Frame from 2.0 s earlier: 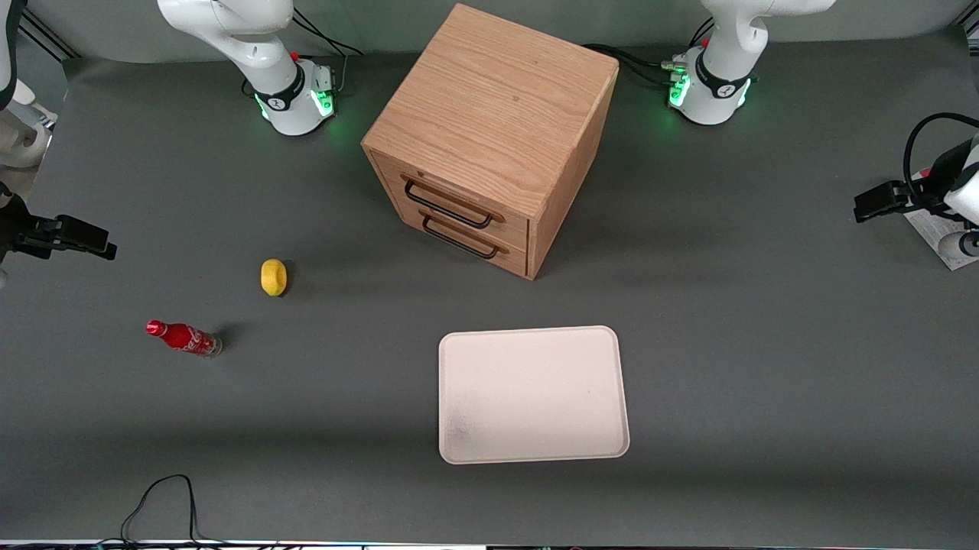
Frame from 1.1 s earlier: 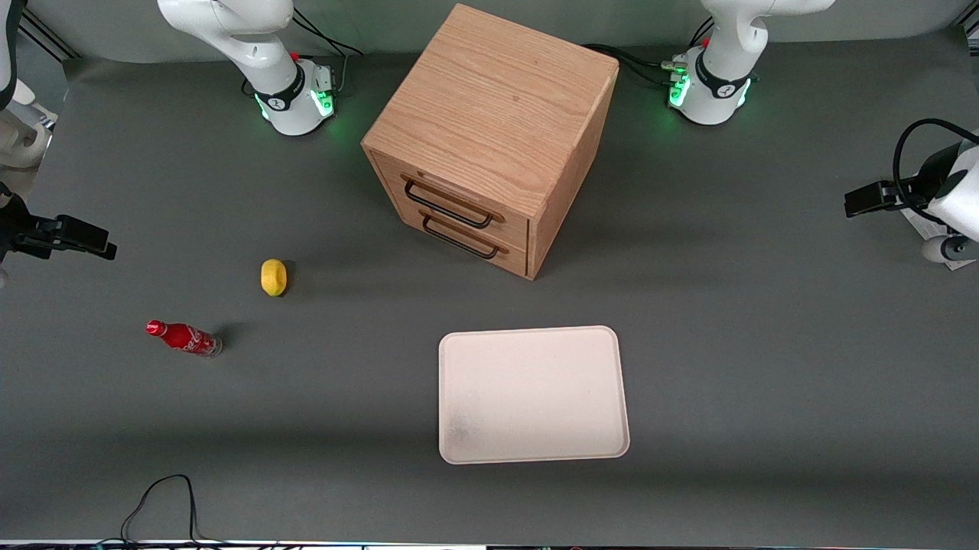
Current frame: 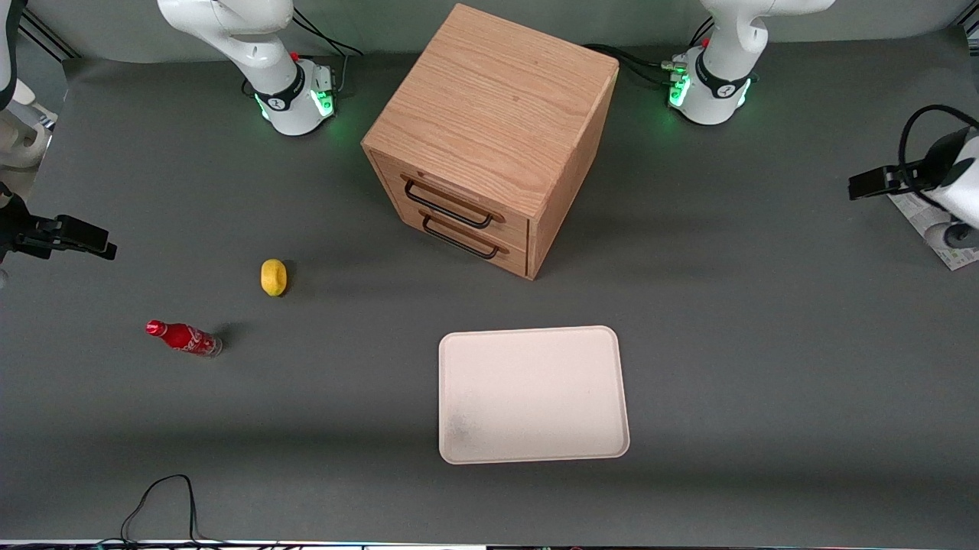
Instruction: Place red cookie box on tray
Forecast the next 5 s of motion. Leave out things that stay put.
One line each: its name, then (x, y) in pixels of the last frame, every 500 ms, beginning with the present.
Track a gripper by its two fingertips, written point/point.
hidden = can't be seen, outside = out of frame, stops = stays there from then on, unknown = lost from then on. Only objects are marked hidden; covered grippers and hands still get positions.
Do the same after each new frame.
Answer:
gripper: (852, 194)/(920, 186) outside outside outside outside outside (955, 218)/outside (942, 224)/(976, 211) (932, 228)/(964, 217) (941, 228)/(953, 225) (951, 234)/(955, 233)

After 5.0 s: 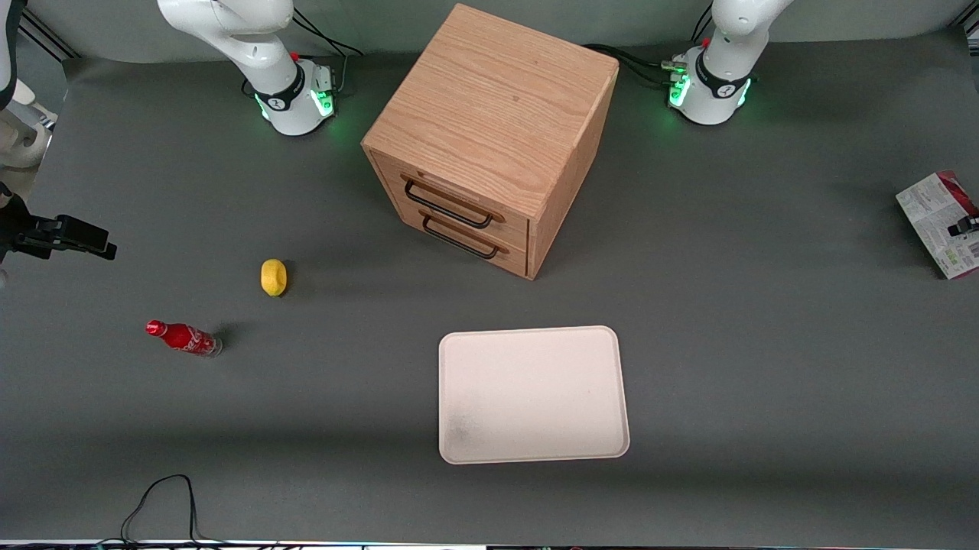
red cookie box: (947, 225) (977, 211) hidden (915, 218) (709, 265) (628, 324) (606, 354) (605, 369) (605, 374) stops
gripper: (950, 233)/(953, 232) outside outside (920, 231)/(927, 230) (716, 275)/(722, 274) (628, 334)/(633, 334) (602, 366)/(606, 366) (603, 380)/(608, 380) (603, 385)/(607, 384) (600, 384)/(604, 383) (590, 385)/(617, 383)

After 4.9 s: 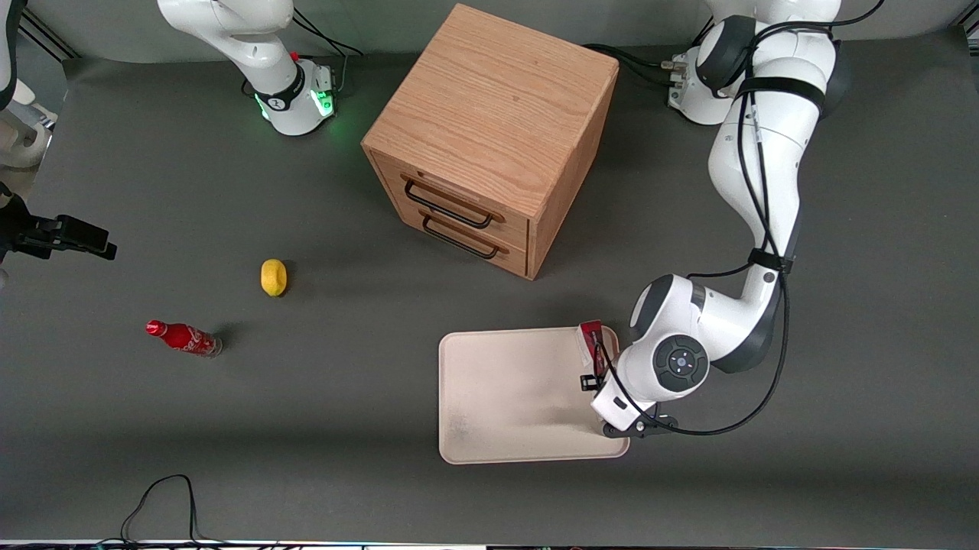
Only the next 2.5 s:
gripper: (593, 385)/(613, 383) (585, 388)/(629, 384) (629, 390)/(677, 383) (721, 372)/(776, 363) (796, 299)/(857, 289) (823, 235)/(885, 224)

